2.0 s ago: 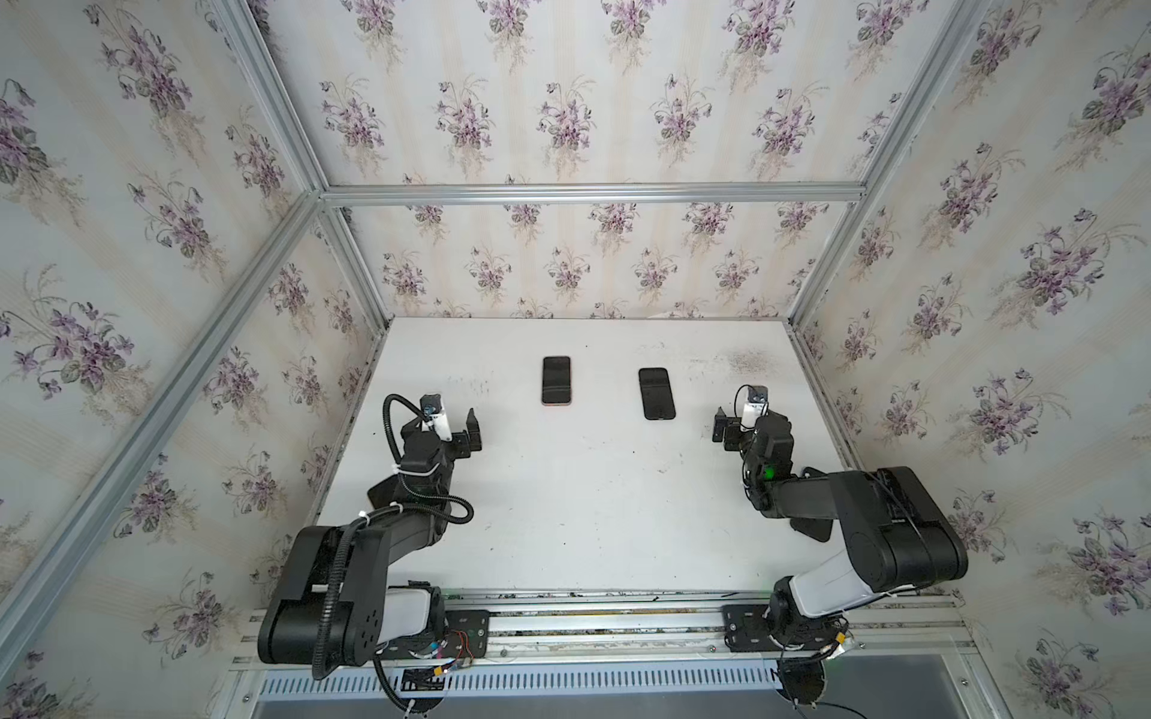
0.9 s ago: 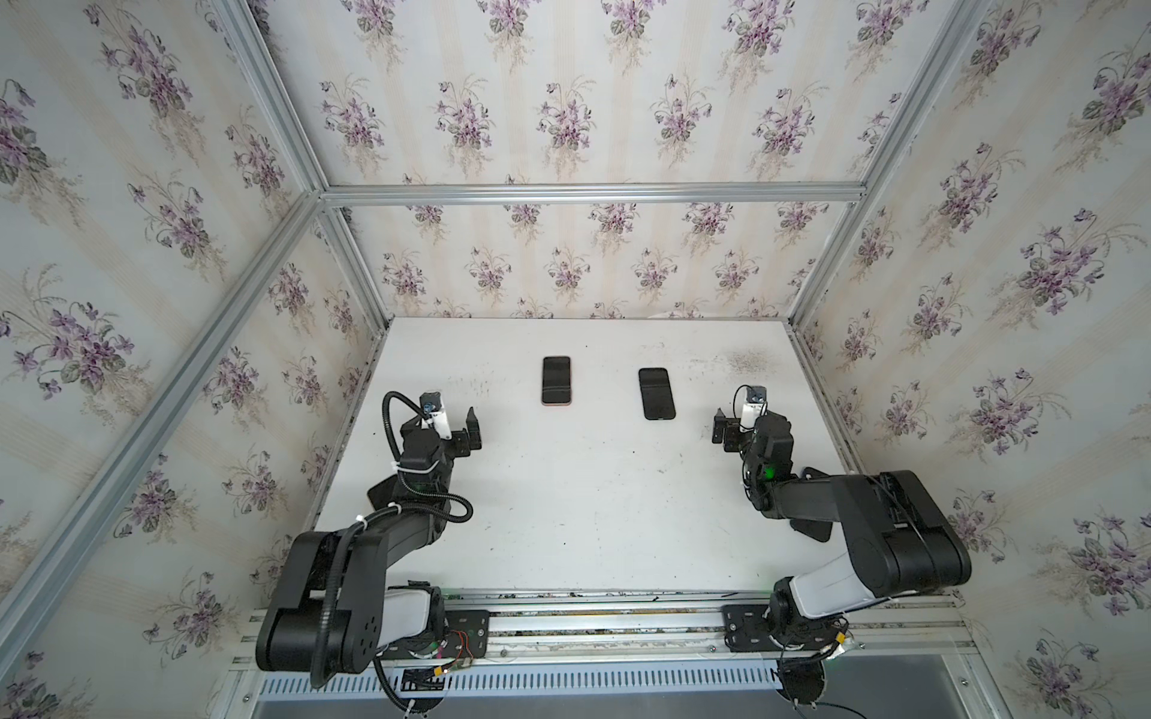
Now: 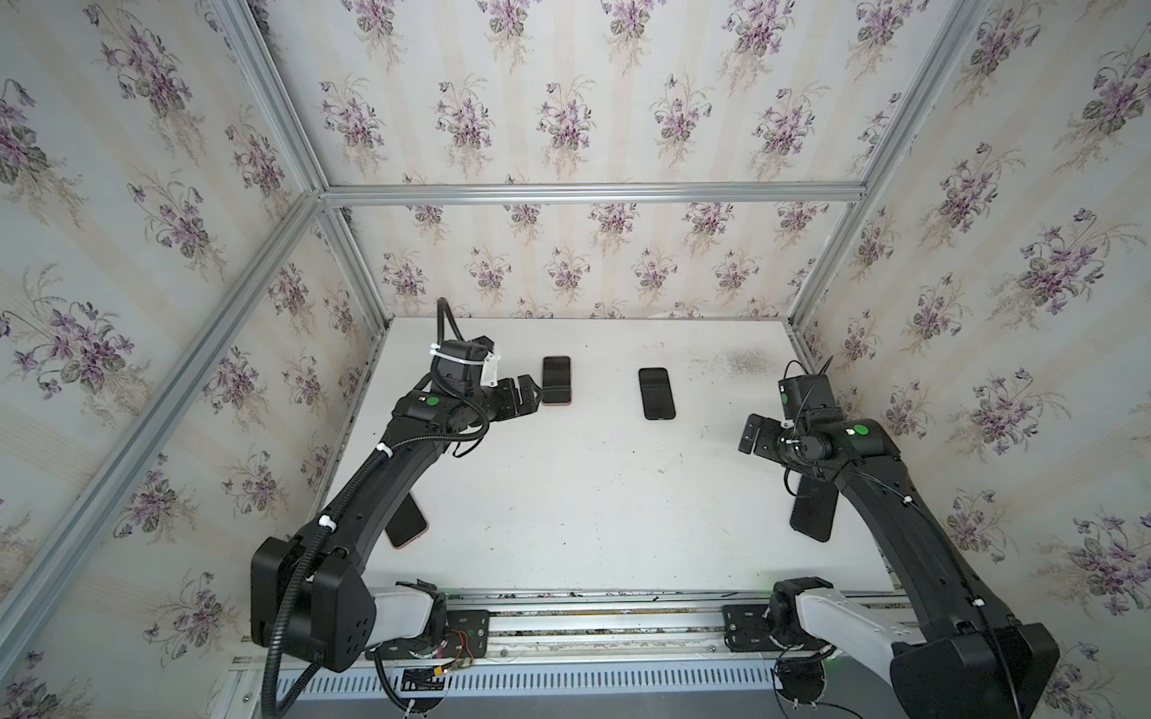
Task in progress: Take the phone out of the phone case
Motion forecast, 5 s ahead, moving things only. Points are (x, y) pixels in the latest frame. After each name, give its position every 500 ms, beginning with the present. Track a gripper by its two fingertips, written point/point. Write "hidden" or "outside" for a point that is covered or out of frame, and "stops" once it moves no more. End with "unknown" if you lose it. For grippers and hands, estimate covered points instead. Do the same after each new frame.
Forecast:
black phone in a dark case: (815, 509) (815, 509) (815, 509) (815, 509) (815, 509) (809, 506) (802, 502) (786, 491) (737, 458) (717, 461) (708, 462)
robot's left gripper: (501, 405)/(541, 394) (538, 411)/(576, 402) (535, 408)/(575, 399) (530, 410)/(570, 400) (524, 409)/(565, 399) (518, 405)/(558, 394) (521, 397)/(561, 386) (528, 390)/(567, 378) (557, 384)/(594, 373) (581, 386)/(616, 375) (577, 393)/(613, 382)
robot's right gripper: (749, 438)/(799, 457) (793, 490)/(839, 526) (796, 502)/(837, 540) (794, 501)/(836, 536) (790, 500)/(831, 533) (788, 500)/(826, 529) (783, 499)/(818, 523) (768, 492)/(803, 512) (723, 463)/(756, 475) (710, 466)/(728, 471) (691, 465)/(733, 476)

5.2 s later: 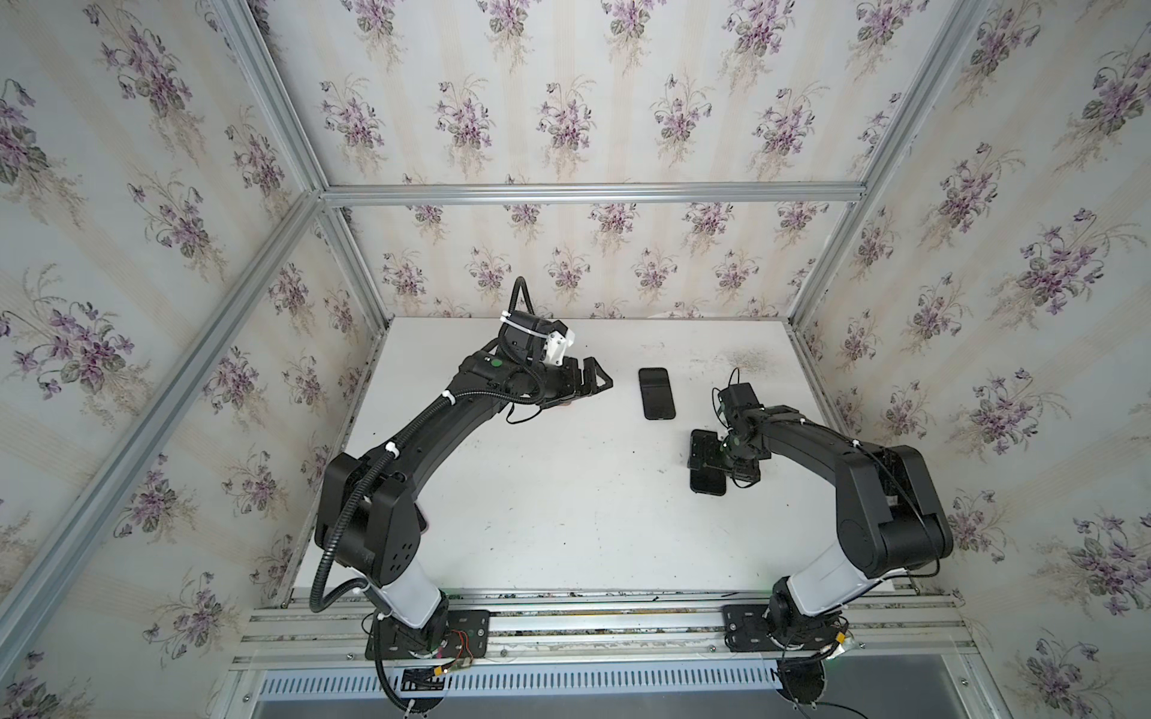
black phone in a dark case: (707, 462) (708, 462) (710, 462) (712, 462) (711, 462) (702, 465) (675, 449) (646, 433) (631, 426) (627, 424) (603, 381)
robot's left gripper: (576, 395)/(612, 384) (574, 396)/(609, 385) (571, 398)/(607, 386) (570, 398)/(606, 386) (567, 397)/(603, 385) (570, 392)/(605, 380) (582, 392)/(616, 379) (597, 396)/(627, 385) (604, 405)/(625, 397) (615, 405)/(620, 403) (602, 374)/(605, 373)
robot's right gripper: (689, 466)/(730, 476) (693, 466)/(732, 474) (695, 467)/(732, 474) (692, 467)/(731, 474) (695, 472)/(729, 478) (689, 473)/(723, 478) (660, 461)/(691, 463) (632, 439)/(661, 433) (619, 436)/(648, 428) (615, 439)/(644, 430) (608, 423)/(641, 411)

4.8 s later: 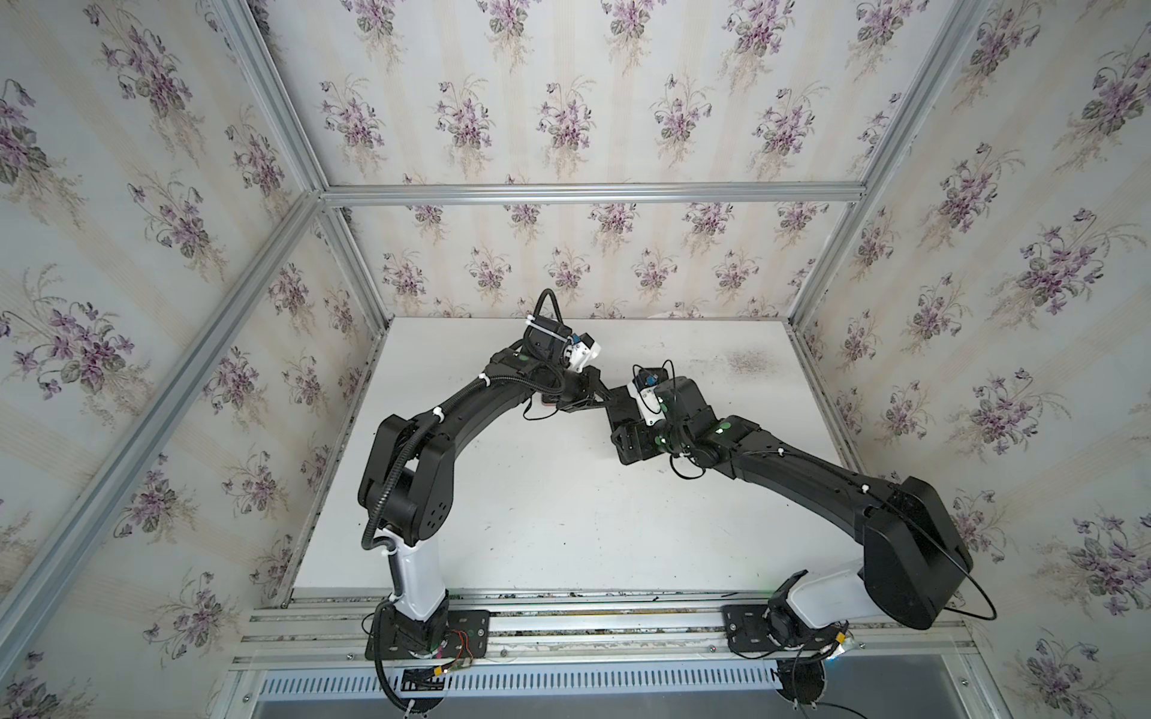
black phone in a dark case: (624, 424) (572, 316) (546, 265) (547, 269) (553, 267) (554, 266) (558, 268) (559, 266) (568, 270) (574, 273) (579, 270)
robot's left gripper: (613, 402)/(615, 401) (555, 302)/(558, 301) (510, 252)/(513, 249) (516, 266)/(517, 262) (522, 267)/(523, 263) (523, 264)/(523, 260) (525, 267)/(526, 263) (527, 265)/(527, 261) (537, 264)/(537, 259) stops
robot's right gripper: (613, 438)/(642, 428) (608, 376)/(643, 368) (601, 315)/(613, 325) (595, 298)/(597, 309) (592, 291)/(591, 300) (590, 292)/(589, 300) (588, 293)/(587, 298) (588, 296)/(587, 298) (592, 306)/(592, 306) (596, 310)/(598, 309) (608, 327)/(621, 320)

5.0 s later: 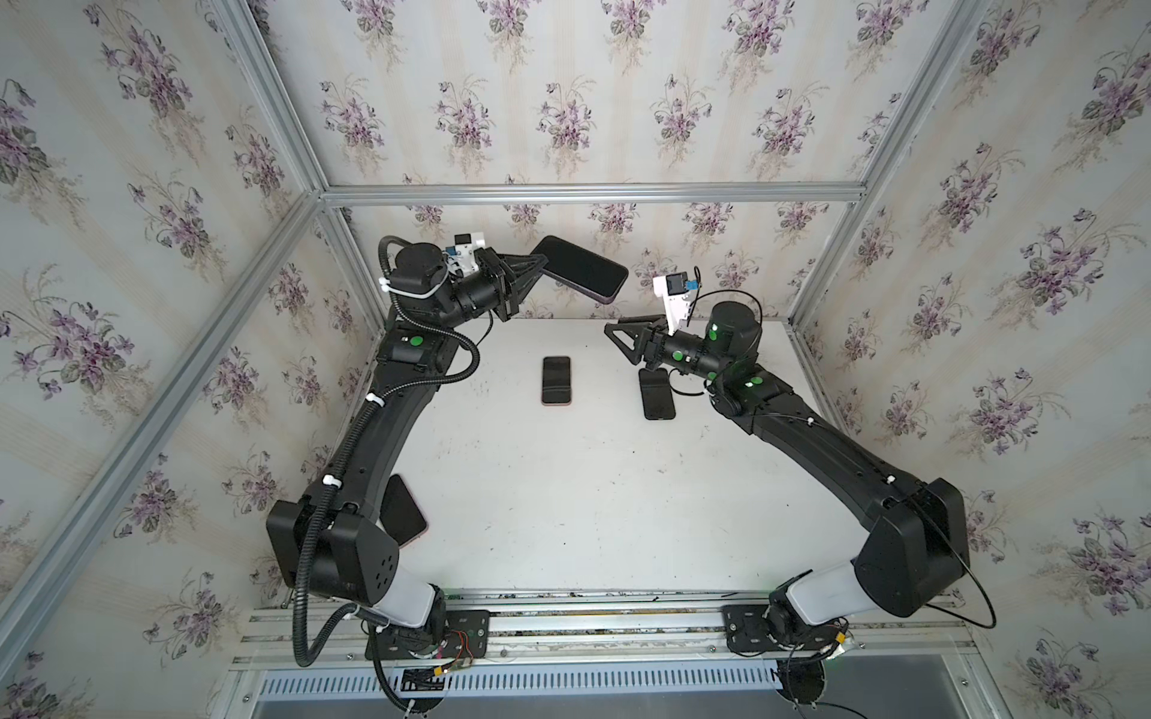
black phone in a dark case: (579, 270) (583, 264) (572, 322) (568, 351) (573, 356) (577, 359) (579, 361) (580, 359) (585, 353) (586, 342) (585, 338)
robot's left gripper: (545, 263)/(545, 258) (550, 253)/(550, 249) (552, 304)/(555, 305) (548, 327)/(551, 330) (556, 333)/(559, 336) (560, 335)/(562, 338) (563, 336)/(565, 339) (565, 333)/(568, 336) (578, 319)/(580, 321) (588, 305)/(590, 306) (580, 295)/(582, 295)
robot's right gripper: (608, 327)/(621, 320) (633, 321)/(648, 313) (636, 383)/(647, 356) (625, 409)/(627, 382) (612, 403)/(611, 379) (609, 401)/(607, 384) (607, 398)/(605, 387) (606, 399)/(605, 395) (599, 403)/(598, 399) (592, 390)/(592, 387) (606, 413)/(609, 386)

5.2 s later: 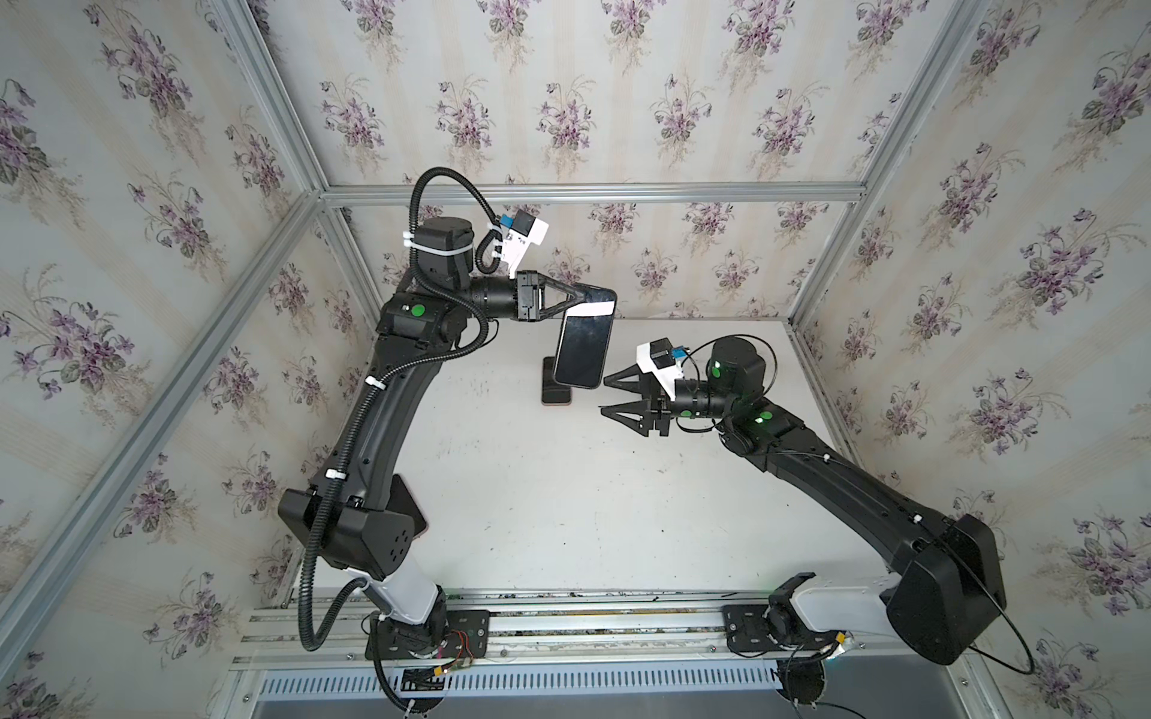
black phone in a dark case: (584, 336) (590, 339) (590, 338) (592, 337) (597, 336) (598, 328) (595, 315) stops
robot's left gripper: (582, 296)/(584, 296) (587, 299)/(589, 299) (591, 299)/(593, 299) (595, 298)/(596, 298) (613, 299)/(615, 299) (591, 276)/(593, 275) stops
robot's right gripper: (603, 410)/(605, 381) (596, 394)/(596, 376) (594, 393)/(594, 390) (591, 392)/(591, 388) (591, 386)/(591, 383) (614, 396)/(623, 372) (608, 376)/(611, 361) (598, 367)/(601, 355) (598, 364)/(600, 352) (599, 358)/(601, 348) (608, 345)/(609, 338)

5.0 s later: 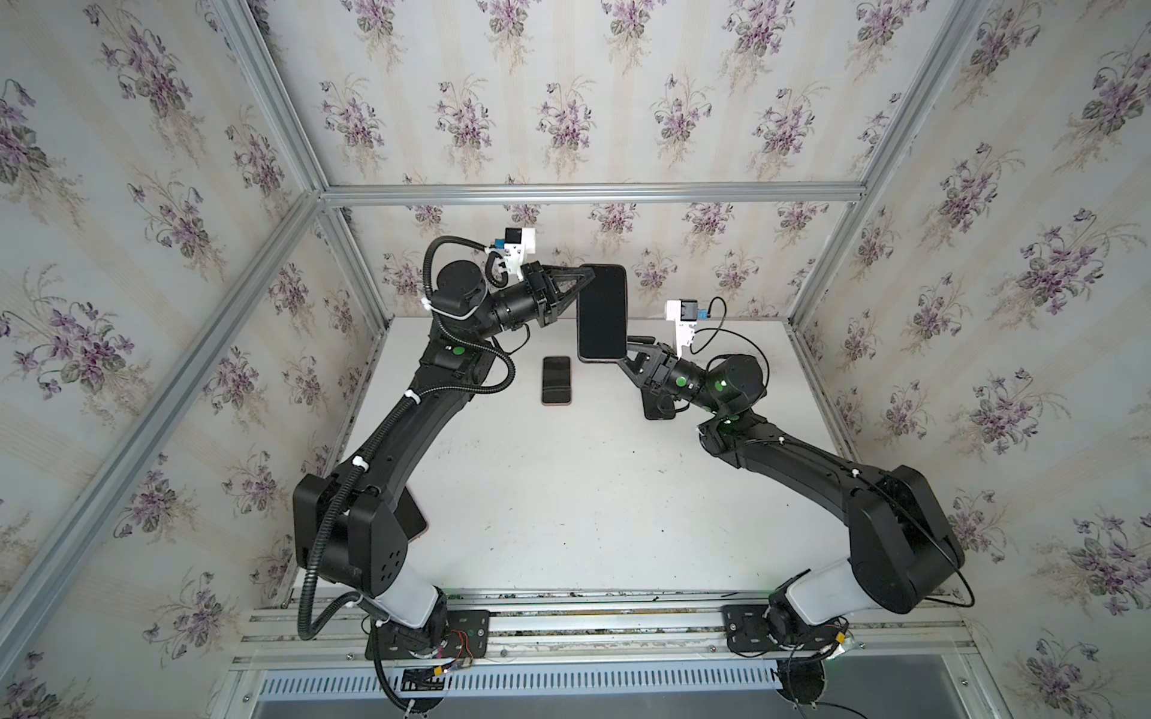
black phone in a dark case: (602, 313) (604, 322) (602, 339) (602, 364) (608, 381) (611, 387) (611, 388) (612, 390) (614, 396) (617, 410) (617, 424)
robot's left gripper: (593, 276)/(593, 273) (595, 282)/(595, 279) (593, 305)/(594, 302) (593, 346)/(602, 331) (586, 354)/(607, 335) (583, 368)/(620, 379) (592, 388)/(622, 418) (595, 381)/(617, 405) (603, 387)/(612, 397) (610, 408)/(612, 409) (602, 421)/(605, 424)
robot's right gripper: (608, 345)/(609, 338) (610, 347)/(610, 343) (607, 364)/(607, 364) (608, 383)/(609, 384) (615, 395)/(616, 396) (616, 397)/(617, 398) (616, 398)/(617, 399) (617, 398)/(618, 399) (618, 401)/(619, 403) (619, 412)/(620, 414) (621, 435)/(622, 436)

